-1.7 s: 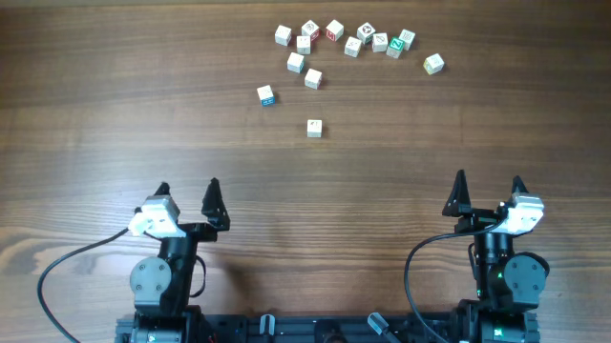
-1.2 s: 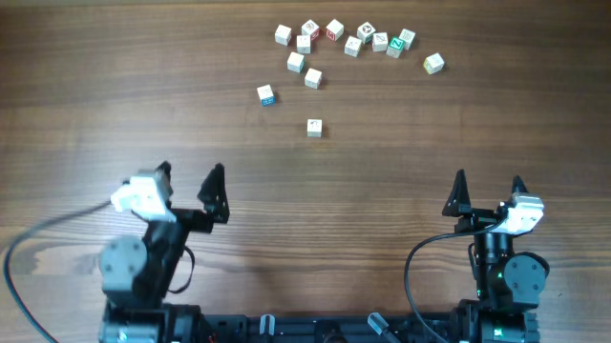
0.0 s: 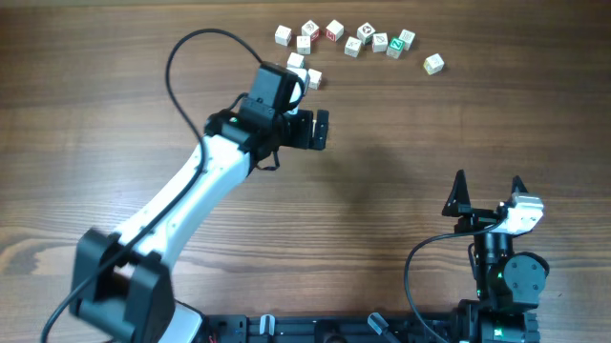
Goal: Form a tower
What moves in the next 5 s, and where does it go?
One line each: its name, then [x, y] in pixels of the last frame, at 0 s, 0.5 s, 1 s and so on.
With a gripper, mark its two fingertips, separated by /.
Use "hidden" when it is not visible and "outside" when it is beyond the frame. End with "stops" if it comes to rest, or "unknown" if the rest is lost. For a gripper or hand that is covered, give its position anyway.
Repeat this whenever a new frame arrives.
left gripper: [286, 129]/[322, 131] [293, 130]/[325, 133] [300, 131]/[328, 134] [306, 132]/[330, 135] [311, 134]/[328, 136] [312, 136]/[328, 137] [306, 133]/[333, 135] [178, 195]/[249, 194] [85, 258]/[181, 243] [78, 272]/[174, 250] [78, 272]/[174, 250]

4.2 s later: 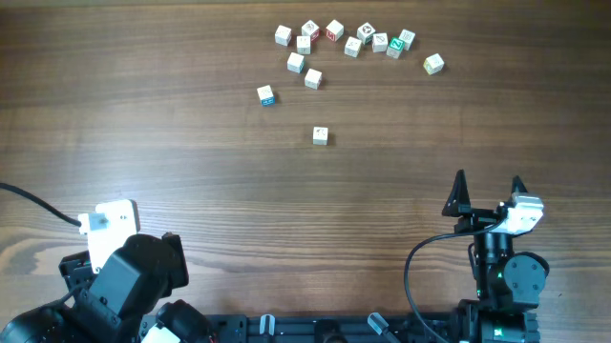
right gripper: [461, 170]/[517, 175] [461, 170]/[517, 175] [460, 170]/[517, 175] [447, 171]/[499, 170] [421, 139]/[462, 137] [389, 99]/[429, 93] [374, 94]/[411, 93] [374, 99]/[411, 95] [384, 106]/[412, 96] [353, 80]/[387, 76] [294, 72]/[327, 77]

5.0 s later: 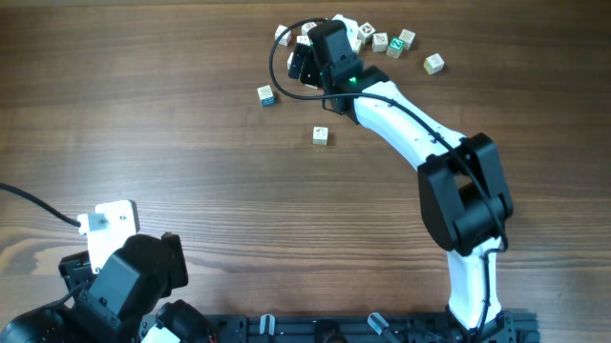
right gripper: [294, 72]/[327, 77] [300, 75]/[324, 79] [305, 77]/[322, 81] [312, 79]/[328, 82] [318, 81]/[334, 83] [362, 73]/[380, 75] [317, 123]/[333, 125] [313, 125]/[330, 127] [310, 127]/[326, 129] stops

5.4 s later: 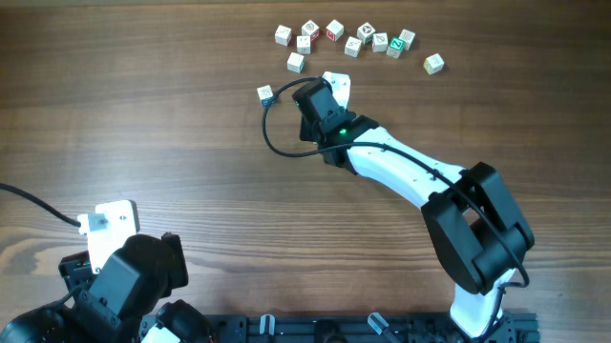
right gripper: [306, 127]/[323, 130] [299, 111]/[338, 114] [301, 115]/[320, 116] [307, 118]/[323, 119] [312, 119]/[328, 122] [312, 122]/[328, 125] [310, 124]/[326, 126] [309, 125]/[326, 127] [309, 126]/[326, 128] [309, 127]/[326, 129] [305, 130]/[326, 131]

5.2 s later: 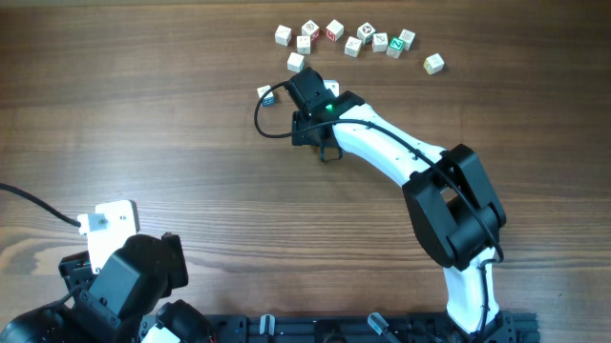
right gripper: [304, 131]/[327, 131] [304, 133]/[328, 134] [296, 129]/[331, 131] [311, 98]/[353, 101] [346, 45]/[385, 50] [330, 51]/[364, 57] [342, 45]/[363, 51] [353, 57]/[370, 60] [355, 103]/[372, 106] [361, 116]/[378, 118] [349, 108]/[366, 109]

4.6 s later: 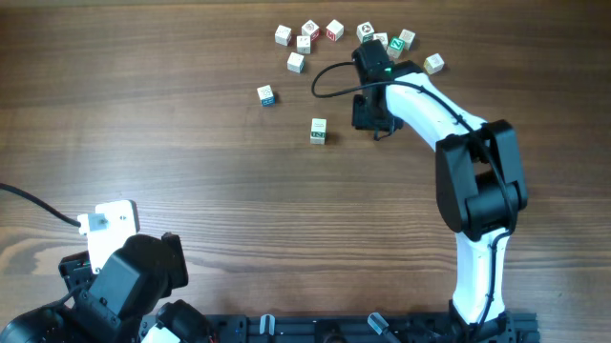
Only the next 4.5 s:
right gripper: [363, 116]/[380, 118] [345, 105]/[363, 107] [320, 105]/[338, 106] [308, 112]/[326, 113] [310, 118]/[327, 120] [311, 116]/[328, 118] [308, 116]/[325, 118] [307, 117]/[324, 119] [299, 115]/[332, 119] [293, 118]/[337, 122]

